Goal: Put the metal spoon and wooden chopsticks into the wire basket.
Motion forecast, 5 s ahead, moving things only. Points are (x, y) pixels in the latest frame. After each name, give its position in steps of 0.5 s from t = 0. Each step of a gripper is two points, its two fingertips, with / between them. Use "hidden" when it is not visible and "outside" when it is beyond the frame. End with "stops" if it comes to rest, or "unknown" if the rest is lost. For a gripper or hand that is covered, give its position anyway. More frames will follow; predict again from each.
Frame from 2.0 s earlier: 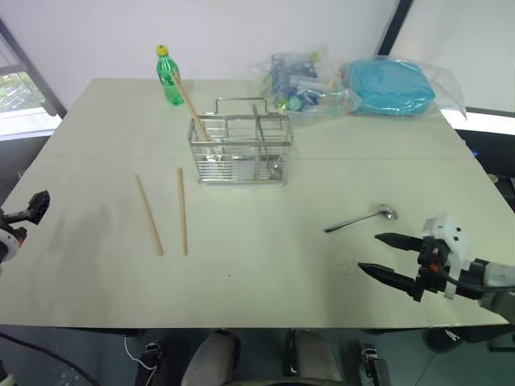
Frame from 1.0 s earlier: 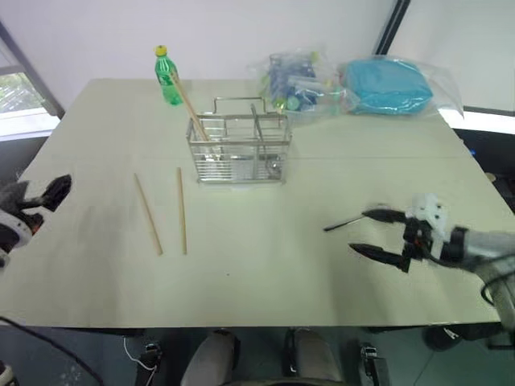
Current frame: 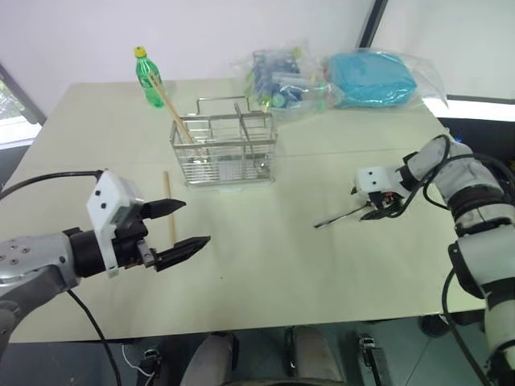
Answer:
metal spoon: (351, 213) (342, 210) (295, 146) (251, 58) (256, 143) (264, 148) (269, 148) (274, 148) (277, 148) stops
wooden chopstick: (137, 220) (137, 220) (137, 220) (137, 220) (137, 220) (137, 220) (139, 219) (137, 206) (123, 179) (108, 152) (127, 82)
wooden chopstick: (171, 215) (171, 215) (171, 215) (171, 215) (171, 215) (171, 215) (173, 214) (178, 212) stops
left gripper: (211, 236)/(187, 203) (210, 216)/(183, 183) (192, 182)/(161, 154) (186, 166)/(153, 142) (178, 162)/(142, 139) (122, 129)/(83, 131) (121, 160)/(82, 166) (137, 173)/(106, 175) (116, 150)/(96, 150) (95, 127)/(86, 126) (105, 32)/(99, 31)
right gripper: (360, 220)/(351, 193) (350, 210)/(351, 205) (298, 158)/(300, 154) (247, 73)/(253, 70) (235, 105)/(253, 98) (279, 74)/(296, 50) (296, 165)/(300, 132) (295, 210)/(298, 178) (297, 205)/(301, 175) (299, 200)/(305, 172) (302, 197)/(310, 170)

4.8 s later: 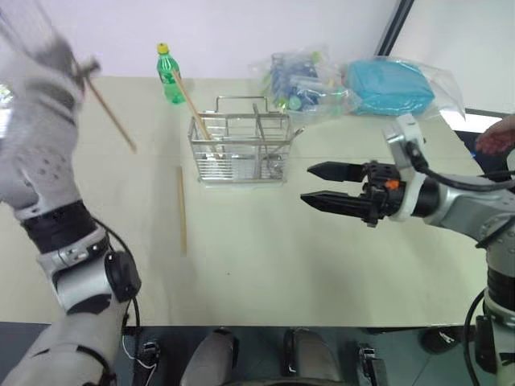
wooden chopstick: (96, 93) (175, 64) (196, 88) (211, 104) stops
wooden chopstick: (183, 211) (180, 211) (180, 211) (180, 211) (180, 211) (182, 211) (183, 211) (179, 212) (160, 174) (120, 77) (160, 58)
left gripper: (71, 53)/(66, 51) (156, 0)/(150, 0) (186, 22)/(169, 23) (205, 33)/(171, 36) (167, 112)/(131, 107) (178, 187)/(149, 181) (192, 198)/(165, 195) (184, 196)/(171, 195) (154, 152)/(149, 152) (97, 43)/(91, 43) (145, 21)/(139, 22)
right gripper: (300, 196)/(307, 169) (305, 199)/(315, 173) (311, 198)/(323, 173) (317, 192)/(331, 168) (311, 198)/(321, 172) (305, 205)/(314, 179) (304, 205)/(314, 180) (303, 205)/(314, 179) (303, 202)/(314, 177) (303, 197)/(314, 173) (305, 195)/(317, 172)

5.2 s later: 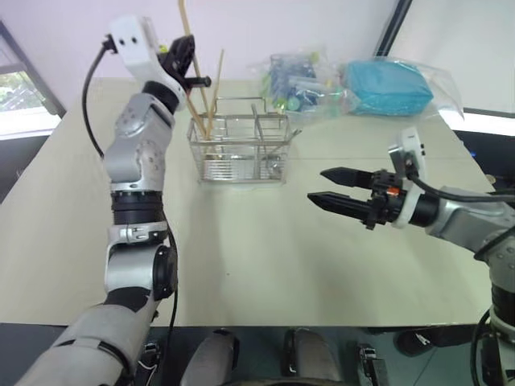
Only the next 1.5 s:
wooden chopstick: (197, 71) (207, 85) (194, 116) (190, 116)
left gripper: (192, 35)/(187, 36) (211, 59)/(198, 59) (204, 58)/(164, 52) (179, 55)/(134, 38)
right gripper: (307, 195)/(319, 173) (309, 193)/(323, 171) (311, 188)/(325, 166) (315, 183)/(328, 161)

